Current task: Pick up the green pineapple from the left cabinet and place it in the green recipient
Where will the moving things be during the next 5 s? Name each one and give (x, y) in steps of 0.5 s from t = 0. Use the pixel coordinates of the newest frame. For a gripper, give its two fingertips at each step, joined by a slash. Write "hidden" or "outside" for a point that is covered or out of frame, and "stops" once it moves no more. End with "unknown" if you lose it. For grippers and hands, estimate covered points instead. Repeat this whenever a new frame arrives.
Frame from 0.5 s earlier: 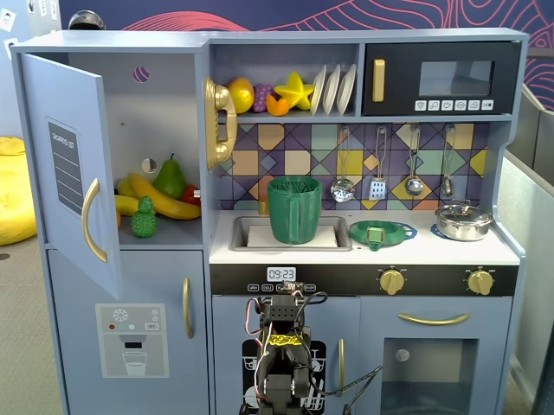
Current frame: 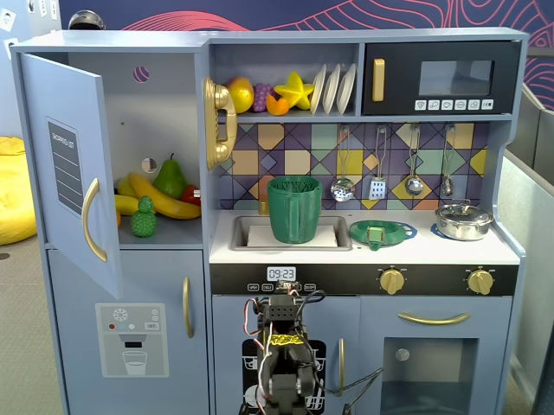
green toy pineapple: (144, 219) (144, 219) (144, 219) (144, 219) (144, 219) (144, 219) (145, 217) (157, 214) (201, 189) (264, 169) hidden
gripper: (282, 363)/(282, 363) (197, 262)/(217, 258) (171, 220)/(195, 212) (164, 209)/(189, 202) (160, 204)/(186, 197) (151, 204)/(177, 198) (142, 209)/(158, 205) (152, 205)/(159, 201) (201, 178)/(209, 174) (277, 144)/(286, 144) (293, 164)/(301, 163)

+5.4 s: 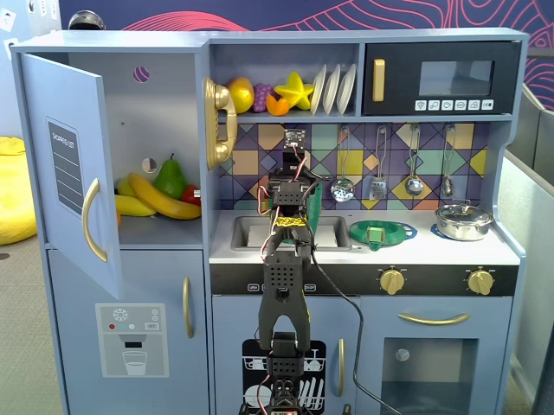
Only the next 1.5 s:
gripper: (297, 159)/(318, 160) (293, 165)/(316, 165) (292, 285)/(313, 287) (290, 351)/(298, 352)

